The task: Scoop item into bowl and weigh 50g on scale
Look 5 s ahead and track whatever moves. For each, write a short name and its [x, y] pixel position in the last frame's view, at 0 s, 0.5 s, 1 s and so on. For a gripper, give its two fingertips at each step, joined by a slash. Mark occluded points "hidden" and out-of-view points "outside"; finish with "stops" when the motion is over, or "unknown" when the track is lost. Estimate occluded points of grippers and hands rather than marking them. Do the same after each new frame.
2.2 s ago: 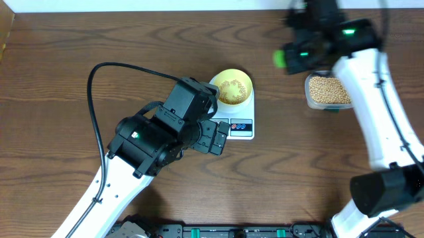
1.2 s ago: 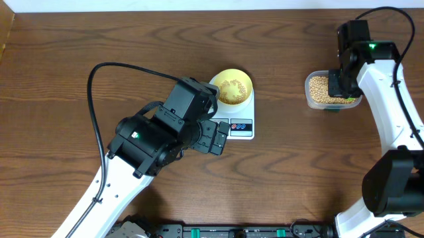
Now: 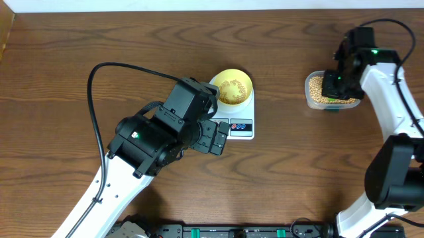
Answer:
green plastic scoop: [333, 97] [335, 93] [337, 82] [339, 70] [324, 57] [280, 61] [245, 66] [245, 74] [244, 80] [240, 81] [236, 79]
right gripper: [331, 92]/[333, 95] [335, 91]/[336, 95] [342, 82]/[342, 85] [348, 73]/[348, 76] [335, 61]/[335, 64] [290, 63]/[290, 66] [254, 66]/[255, 68] [252, 73]/[252, 76] [248, 79]/[249, 82] [242, 81]/[243, 83] [237, 79]/[238, 82]

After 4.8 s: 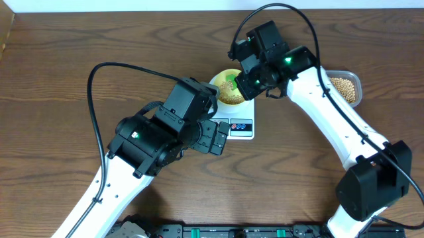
green plastic scoop: [235, 81] [237, 77] [234, 79] [236, 67] [303, 58] [330, 82] [339, 94] [336, 97] [333, 96] [330, 91] [335, 87]
right gripper: [237, 79]/[238, 83] [237, 78]/[238, 82] [235, 80]/[236, 83] [238, 69]/[239, 72] [299, 61]/[301, 64] [325, 79]/[328, 82] [334, 89]/[337, 92] [333, 92]/[335, 95] [331, 91]/[332, 95] [331, 88]/[331, 91] [339, 85]/[339, 89]

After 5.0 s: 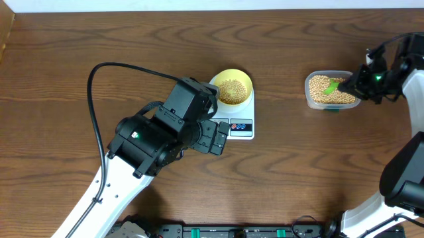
green plastic scoop: [335, 87] [344, 79] [340, 67] [300, 61] [249, 69] [240, 77] [242, 84] [244, 81] [240, 78] [237, 76] [246, 72]
right gripper: [339, 85]/[339, 89] [350, 81]/[350, 84] [351, 72]/[350, 74] [312, 65]/[311, 68] [260, 70]/[260, 73] [249, 77]/[249, 80] [246, 83]/[247, 86] [247, 80]/[248, 83] [242, 77]/[243, 80] [237, 77]/[238, 81] [246, 75]/[247, 78]

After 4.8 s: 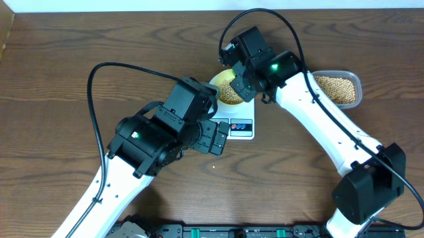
green plastic scoop: [236, 75] [262, 68] [288, 62] [313, 59] [328, 71] [344, 83] [345, 90] [334, 93] [332, 91] [333, 92] [334, 88]
right gripper: [235, 78]/[236, 81] [262, 70]/[264, 73] [290, 61]/[291, 65] [315, 57]/[316, 61] [328, 68]/[329, 72] [341, 79]/[343, 82] [340, 85]/[342, 89] [332, 88]/[334, 91] [332, 88]/[332, 91] [336, 91]/[337, 94] [342, 90]/[342, 93]

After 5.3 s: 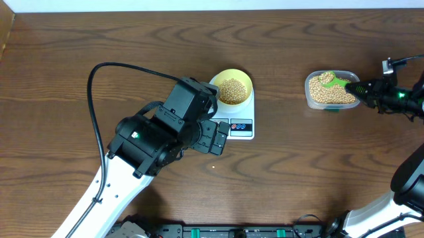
green plastic scoop: [335, 81] [334, 66] [299, 45] [273, 39] [253, 49] [251, 54] [251, 60] [251, 65] [251, 69] stops
right gripper: [346, 85]/[345, 88] [344, 72]/[343, 75] [310, 50]/[310, 53] [285, 43]/[284, 45] [265, 51]/[265, 54] [263, 56]/[263, 59] [262, 61]/[262, 63] [261, 66]/[261, 68] [259, 69]/[260, 72] stops

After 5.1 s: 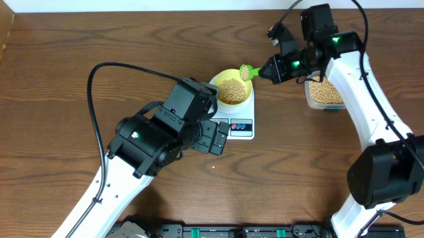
green plastic scoop: [252, 73] [247, 77] [244, 78] stops
right gripper: [258, 71]/[259, 74] [252, 76]/[253, 79] [249, 77]/[249, 80] stops

